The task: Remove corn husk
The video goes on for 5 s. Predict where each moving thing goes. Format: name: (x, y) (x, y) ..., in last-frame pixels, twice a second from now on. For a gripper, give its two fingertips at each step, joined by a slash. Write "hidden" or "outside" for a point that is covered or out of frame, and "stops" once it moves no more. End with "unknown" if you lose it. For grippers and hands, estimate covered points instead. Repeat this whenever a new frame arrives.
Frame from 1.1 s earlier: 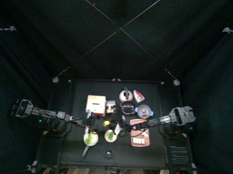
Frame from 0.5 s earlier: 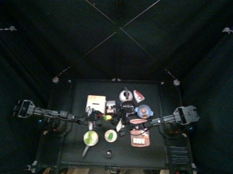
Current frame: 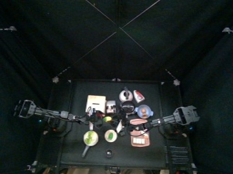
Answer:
left gripper: (104, 116)/(102, 125) (105, 118)/(104, 124) (105, 120)/(105, 122) (105, 120)/(105, 122) (104, 120)/(104, 122) (104, 120)/(104, 122) (103, 119)/(102, 123) (101, 118)/(100, 124) (105, 116)/(104, 125) (107, 116)/(107, 124) (108, 117)/(108, 123)

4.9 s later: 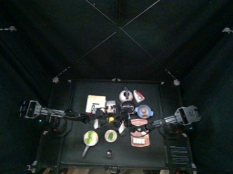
yellow toy corn cob: (111, 119) (111, 119) (112, 118) (112, 117) (112, 119) (112, 124) stops
left gripper: (108, 117)/(107, 123) (109, 118)/(108, 121) (110, 117)/(109, 119) (110, 116)/(109, 118) (109, 116)/(108, 119) (107, 117)/(105, 120) (107, 117)/(103, 123) (109, 118)/(104, 124) (109, 119)/(105, 124) (109, 120)/(107, 124) (109, 121)/(108, 123)
right gripper: (114, 118)/(112, 121) (114, 117)/(112, 121) (114, 116)/(113, 120) (114, 116)/(113, 120) (114, 118)/(113, 122) (115, 123)/(113, 126) stops

